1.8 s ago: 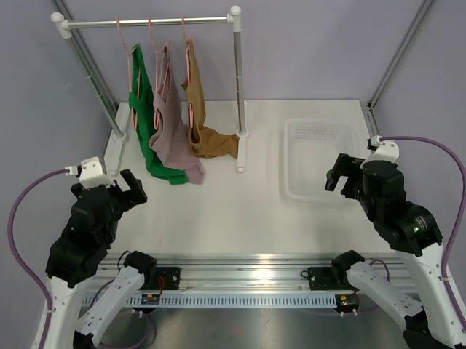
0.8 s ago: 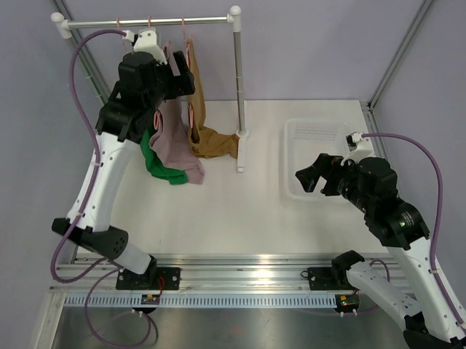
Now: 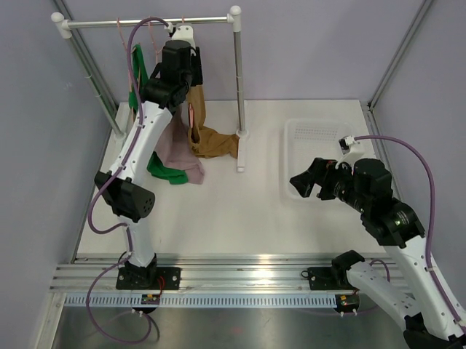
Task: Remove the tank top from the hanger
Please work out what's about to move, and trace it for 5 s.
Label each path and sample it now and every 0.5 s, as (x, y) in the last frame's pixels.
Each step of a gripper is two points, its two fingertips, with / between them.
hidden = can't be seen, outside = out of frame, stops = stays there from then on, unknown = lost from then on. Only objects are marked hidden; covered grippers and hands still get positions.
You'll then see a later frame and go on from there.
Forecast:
brown tank top: (204, 120) (203, 119) (202, 117) (201, 110) (198, 122) (204, 167) (210, 194) (212, 198) (213, 196) (216, 189) (231, 197)
pink hanger: (189, 73) (188, 72) (187, 71) (182, 64) (178, 85) (188, 149) (191, 187) (190, 193) (191, 194) (191, 175) (188, 133)
robot's left gripper: (186, 71)/(196, 71) (181, 64)/(187, 64) (185, 65)/(185, 65) (182, 55)/(182, 55) (175, 70)/(175, 70) (184, 148)/(185, 148) (194, 186)/(194, 186) (193, 187)/(193, 187) (193, 189)/(193, 189) (191, 189)/(191, 190) (195, 150)/(195, 150)
robot's right gripper: (291, 179)/(314, 178) (288, 179)/(310, 179) (288, 179)/(311, 179) (289, 179)/(311, 179) (289, 179)/(311, 178) (272, 165)/(288, 161) (219, 166)/(237, 163) (212, 164)/(227, 161) (227, 158)/(227, 158) (252, 146)/(252, 146) (263, 161)/(263, 161)

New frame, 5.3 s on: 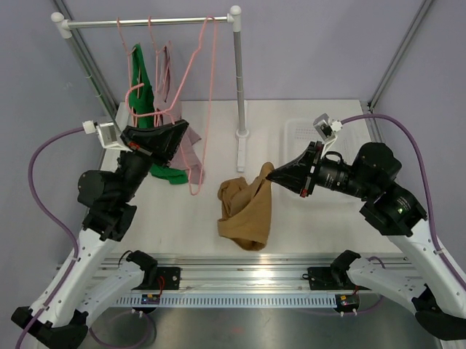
brown tank top: (248, 210) (261, 223) (261, 225) (261, 225) (261, 225) (261, 225) (261, 225) (260, 225) (258, 216) (273, 159) (318, 147)
pink hanger: (183, 102) (183, 114) (186, 109) (194, 76) (199, 64) (200, 64) (205, 66) stops
robot's left gripper: (186, 121)/(186, 121) (183, 115)/(184, 115) (189, 118)/(189, 117) (195, 71)/(196, 71) (202, 60)/(202, 60) (201, 61)/(202, 61) (184, 61)/(208, 56) (168, 77)/(197, 76) (148, 134)/(175, 133) (140, 162)/(168, 160) (138, 155)/(167, 154)
robot's right gripper: (267, 174)/(267, 174) (251, 187)/(251, 187) (247, 193)/(271, 189) (253, 188)/(276, 183) (256, 192)/(280, 187) (249, 201)/(272, 194) (249, 210)/(272, 202) (247, 225)/(270, 215) (255, 217)/(255, 217) (282, 134)/(283, 134) (317, 129)/(335, 131)

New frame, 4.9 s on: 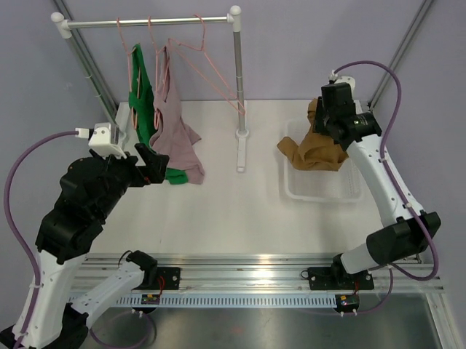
brown tank top: (318, 144) (317, 166) stops
mauve tank top: (174, 131) (174, 131) (174, 131) (174, 131) (175, 126) (174, 123) (184, 164) (194, 187) (197, 189) (202, 189) (209, 188)
pink hanger: (159, 74) (159, 74) (159, 74) (159, 74) (157, 66) (153, 73) (169, 150) (186, 199) (191, 204) (193, 199) (189, 176)
robot's left gripper: (138, 157)/(167, 156) (142, 123)/(174, 120) (139, 80)/(165, 77) (160, 82)/(160, 82) (158, 76)/(158, 76) (152, 81)/(153, 81) (168, 164)/(168, 164) (187, 211)/(187, 211) (192, 213)/(192, 213) (191, 216)/(191, 216) (182, 202)/(182, 202)
robot's right gripper: (319, 126)/(334, 127) (298, 135)/(325, 137) (283, 161)/(302, 160) (283, 169)/(301, 166) (283, 170)/(300, 167) (281, 171)/(297, 167) (257, 176)/(269, 169) (222, 190)/(237, 179) (230, 176)/(233, 174) (251, 154)/(251, 154) (255, 159)/(255, 159)

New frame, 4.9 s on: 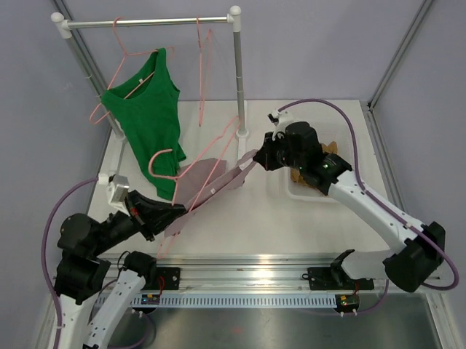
mauve tank top: (206, 186) (227, 204) (246, 220) (244, 227) (244, 227) (244, 227) (244, 227) (244, 227) (243, 227) (243, 218) (290, 154)
pink hanger: (192, 182) (167, 135) (144, 97) (174, 121) (172, 74) (182, 67) (185, 69) stops
robot's left gripper: (185, 206)/(185, 206) (179, 137)/(179, 137) (157, 126)/(157, 126) (179, 138)/(180, 138) (176, 81)/(176, 81) (186, 74)/(187, 74) (169, 83)/(193, 75) (132, 123)/(160, 116) (127, 176)/(155, 172) (126, 184)/(154, 178) (127, 183)/(154, 177)
robot's right gripper: (256, 156)/(256, 156) (256, 181)/(256, 181) (242, 212)/(252, 206) (247, 203)/(268, 195) (248, 203)/(269, 194) (251, 206)/(271, 197) (247, 209)/(268, 200) (235, 223)/(257, 212) (244, 223)/(244, 223) (239, 190)/(239, 190) (290, 124)/(291, 124)

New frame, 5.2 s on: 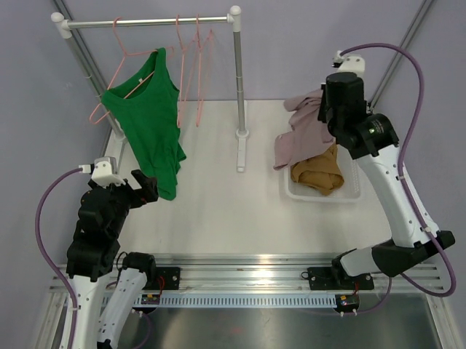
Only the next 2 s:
mauve tank top: (308, 131) (317, 142) (319, 154) (320, 162) (320, 162)
robot's left gripper: (127, 182)/(155, 177) (127, 182)/(154, 176) (124, 183)/(152, 176) (126, 185)/(154, 177) (113, 193)/(144, 187)
robot's right gripper: (329, 105)/(330, 105) (332, 138)/(332, 138) (313, 155)/(337, 161) (321, 142)/(350, 146) (349, 185)/(382, 189)

